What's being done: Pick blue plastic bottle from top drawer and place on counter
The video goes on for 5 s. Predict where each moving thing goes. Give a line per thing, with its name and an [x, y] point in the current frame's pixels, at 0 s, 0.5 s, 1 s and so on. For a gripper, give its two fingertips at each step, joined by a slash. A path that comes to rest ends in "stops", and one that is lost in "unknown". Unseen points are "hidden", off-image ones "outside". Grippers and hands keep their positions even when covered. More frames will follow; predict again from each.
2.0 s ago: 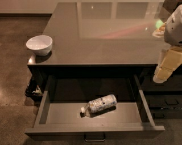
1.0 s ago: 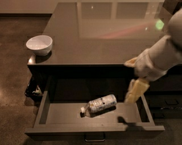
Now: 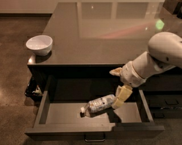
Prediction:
plastic bottle with blue label: [100, 104] [100, 104] [100, 104] [100, 104] [100, 104] [100, 104] [100, 104] [99, 104] [99, 102] [98, 100] [98, 89]
robot gripper with yellow fingers: [110, 72]/[114, 107] [104, 75]/[110, 108] [99, 80]/[105, 113] [98, 83]/[104, 116] [97, 82]/[103, 115] [97, 83]/[103, 115] [98, 87]/[104, 117] [98, 90]/[104, 118] [98, 91]/[102, 113] [97, 92]/[100, 107] [98, 82]/[101, 96]

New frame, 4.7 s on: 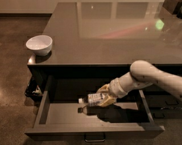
plastic bottle with blue label: [98, 99] [98, 84] [99, 80] [98, 60] [95, 39] [93, 26] [93, 28] [93, 31] [92, 33] [91, 38] [91, 42]
robot gripper with yellow fingers: [97, 93]/[99, 105] [98, 77]/[101, 91] [99, 71]/[102, 86] [98, 50]/[104, 67] [95, 29]/[102, 47] [91, 16]/[99, 34] [91, 18]/[97, 36] [91, 21]/[97, 38] [90, 24]/[96, 40] [90, 30]/[95, 44] [90, 34]/[94, 47]

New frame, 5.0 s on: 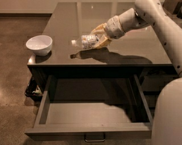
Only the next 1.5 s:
plastic bottle with blue label: [91, 42] [91, 43] [91, 45] [91, 45]

